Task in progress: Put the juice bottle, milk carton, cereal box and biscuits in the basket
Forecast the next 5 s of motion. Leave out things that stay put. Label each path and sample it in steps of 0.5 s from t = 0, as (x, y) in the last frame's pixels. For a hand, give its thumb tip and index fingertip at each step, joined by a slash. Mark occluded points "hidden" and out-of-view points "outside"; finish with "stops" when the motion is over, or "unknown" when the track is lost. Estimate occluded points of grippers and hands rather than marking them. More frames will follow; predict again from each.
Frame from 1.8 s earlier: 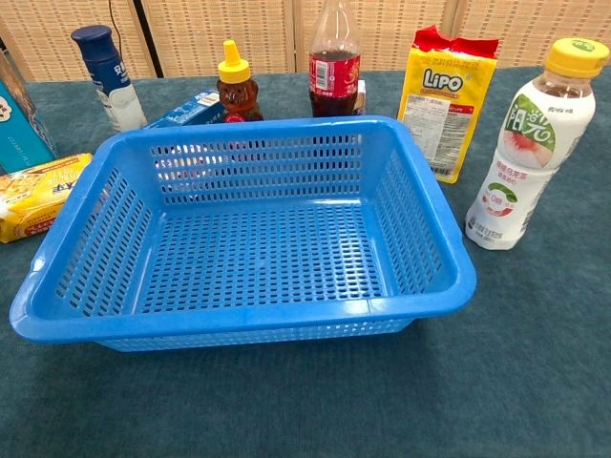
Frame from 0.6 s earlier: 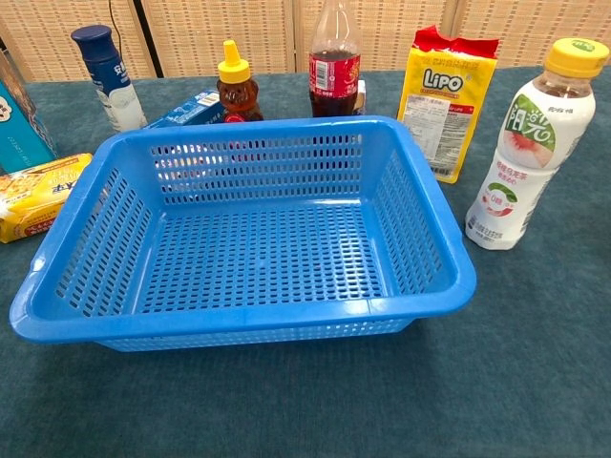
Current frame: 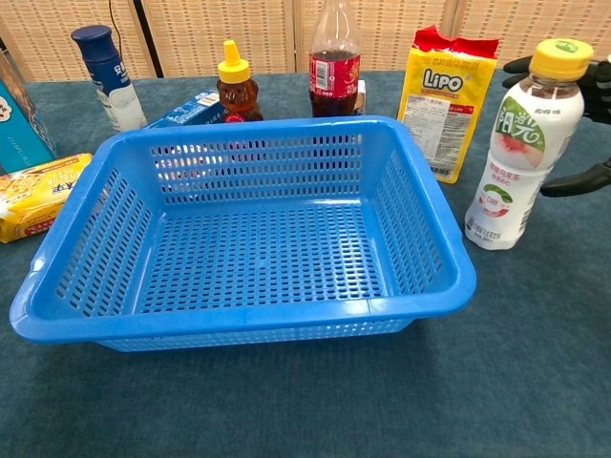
white peach drink bottle with yellow cap: (525, 146) (533, 120) (532, 67) (396, 55) (356, 97) (360, 135) (356, 138) stops
white and blue milk carton: hidden hidden hidden hidden hidden hidden hidden hidden hidden (1, 262) (7, 204)
right robot hand: (541, 190)/(504, 68) (526, 145)/(512, 66) (516, 71)/(520, 22) (366, 46)/(384, 6) (320, 107)/(345, 50) (348, 140)/(348, 34) (470, 73)/(475, 0) outside outside outside outside

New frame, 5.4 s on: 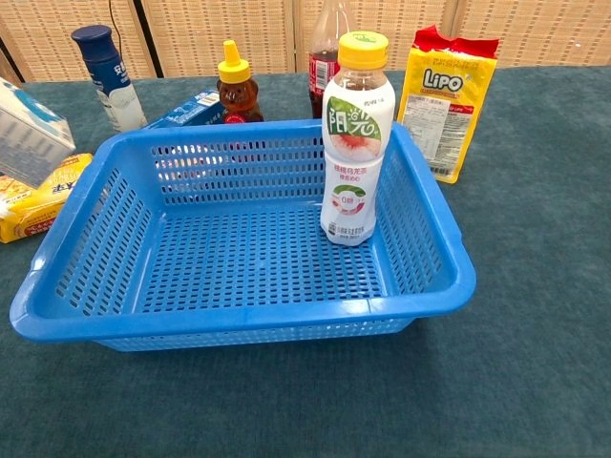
white and blue milk carton: (14, 126) (152, 211) (188, 262) stops
turquoise cereal box: (11, 119) (11, 119) (11, 119) (11, 119) (11, 119) (11, 119) (11, 119) (10, 120) (12, 116) (18, 50) (131, 53)
left robot hand: outside (122, 234)/(161, 201) (136, 286)/(237, 220) outside outside outside outside (0, 103)/(13, 62) outside outside (63, 26)/(143, 0)

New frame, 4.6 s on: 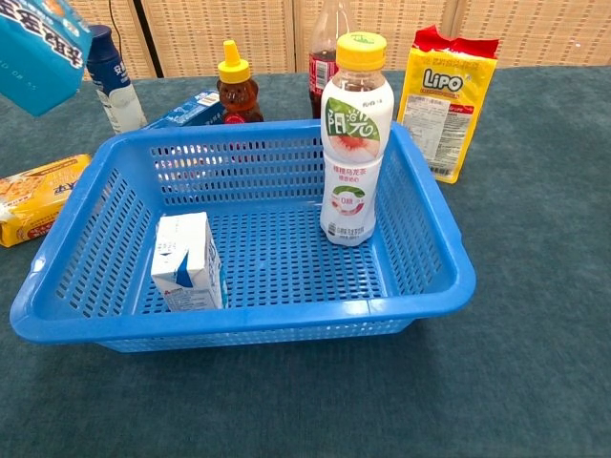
turquoise cereal box: (19, 34) (158, 57) (223, 109) (283, 162) (311, 196) stops
yellow biscuit packet: (37, 199) (37, 199) (37, 199) (37, 199) (37, 199) (37, 199) (40, 196) (40, 165) (52, 95) (134, 93) (186, 135)
left robot hand: outside (63, 26)/(143, 0) (153, 82)/(224, 33) (208, 124)/(258, 45) (100, 70)/(108, 0) (8, 95)/(23, 60) (34, 200)/(47, 141) (46, 187)/(54, 125) (48, 126)/(57, 42) (129, 125)/(146, 37) (181, 166)/(211, 85)

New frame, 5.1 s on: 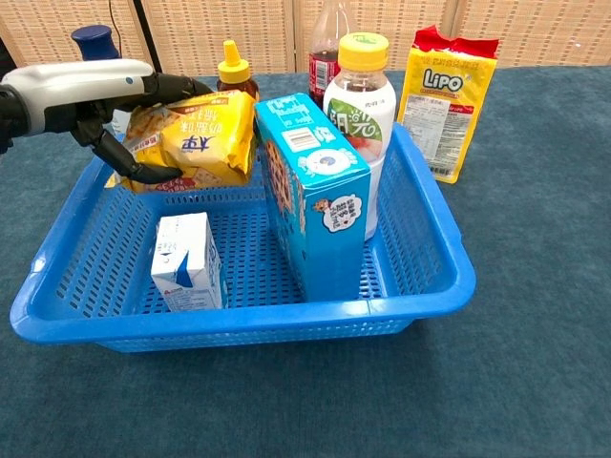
yellow biscuit packet: (187, 142) (185, 174) (195, 220) (200, 238) stops
navy and white yogurt bottle: (112, 85) (112, 85) (112, 85) (112, 85) (112, 85) (112, 85) (113, 83) (109, 67) (105, 21) (128, 59) (168, 106)
left robot hand: (181, 173)/(214, 93) (165, 149)/(200, 68) (128, 88)/(143, 19) outside outside (89, 54)/(67, 15) (118, 73)/(105, 23) (116, 67)/(125, 47) outside (121, 29)/(160, 31) (165, 91)/(202, 51)

